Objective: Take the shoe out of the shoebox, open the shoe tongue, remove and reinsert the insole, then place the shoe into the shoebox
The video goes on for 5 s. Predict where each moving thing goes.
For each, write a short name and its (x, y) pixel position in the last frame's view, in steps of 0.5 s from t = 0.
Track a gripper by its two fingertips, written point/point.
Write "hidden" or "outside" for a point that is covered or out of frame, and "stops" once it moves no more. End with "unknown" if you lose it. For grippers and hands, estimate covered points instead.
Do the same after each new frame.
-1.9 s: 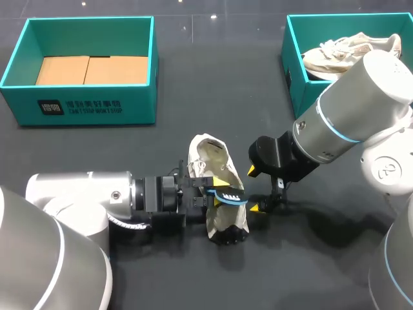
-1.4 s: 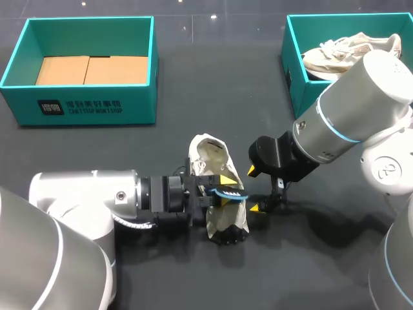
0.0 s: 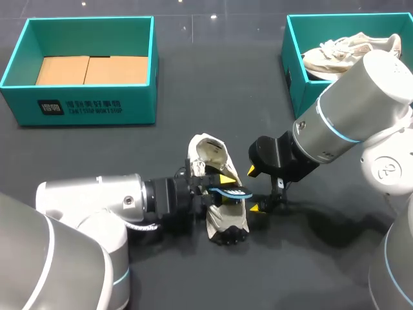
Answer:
robot's left gripper: (235, 183)/(235, 191) (235, 181)/(236, 191) (235, 188)/(235, 190) (231, 186)/(231, 188) (231, 184)/(231, 186) (232, 179)/(233, 191) (232, 188)/(233, 190) (228, 187)/(228, 189) (229, 182)/(229, 190) (231, 182)/(231, 195) (231, 194)/(231, 196)

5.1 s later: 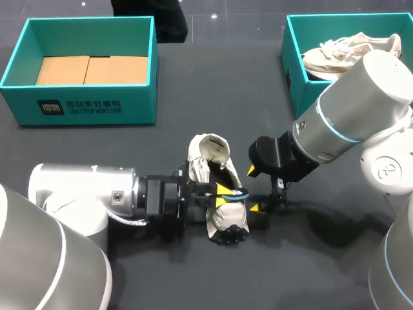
robot's left gripper: (232, 195)/(232, 197) (227, 189)/(227, 190) (230, 182)/(229, 196) (228, 185)/(227, 200) (236, 195)/(236, 197) (230, 192)/(229, 194) (233, 187)/(232, 196) (232, 182)/(229, 196) (235, 185)/(232, 199) (226, 188)/(221, 203) (207, 186)/(201, 201)

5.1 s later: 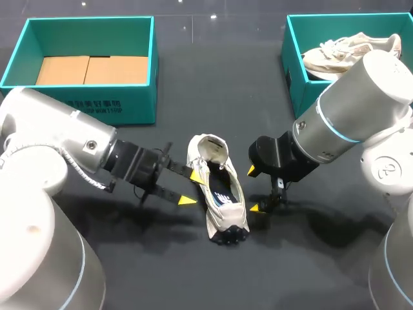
robot's left gripper: (203, 186)/(196, 201) (179, 186)/(171, 198) (160, 181)/(148, 193) (141, 179)/(130, 189) (125, 167)/(125, 167) (139, 162)/(139, 162) (175, 156)/(175, 156) (196, 165)/(196, 165) (210, 183)/(210, 183) (215, 194)/(215, 194) (214, 202)/(214, 202)
robot's right gripper: (253, 210)/(251, 179) (266, 208)/(261, 177) (296, 210)/(288, 179) (320, 214)/(311, 181) (327, 217)/(318, 184) stops

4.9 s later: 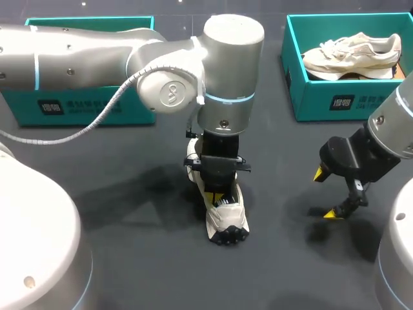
robot's left gripper: (213, 200)/(213, 200) (216, 197)/(216, 197) (214, 206)/(214, 206) (224, 206)/(224, 206) (216, 210)/(216, 210) (223, 211)/(223, 211) (224, 209)/(224, 209) (228, 219)/(228, 219) (228, 205)/(228, 205) (221, 189)/(221, 189) (224, 190)/(223, 190)

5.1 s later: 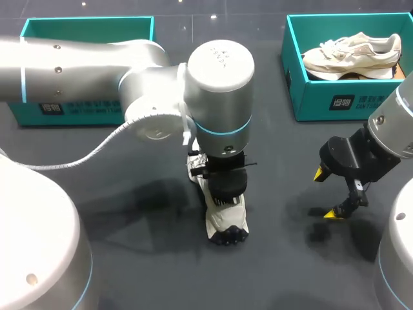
robot's left gripper: (226, 189)/(222, 190) (238, 181)/(209, 188) (238, 175)/(204, 183) (234, 162)/(199, 171) (221, 135)/(188, 145) (211, 115)/(184, 121) (211, 116)/(197, 119) (222, 145)/(209, 148) (224, 170)/(214, 172) (222, 170)/(213, 171) (230, 182)/(220, 184)

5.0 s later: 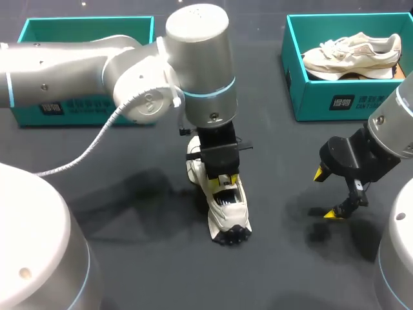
robot's left gripper: (230, 182)/(220, 184) (222, 158)/(209, 162) (224, 150)/(191, 163) (227, 156)/(192, 174) (217, 169)/(195, 199) (219, 181)/(217, 215) (225, 188)/(231, 223) (229, 195)/(237, 228) (233, 208)/(242, 240) (230, 219)/(238, 241) (234, 229)/(236, 234)

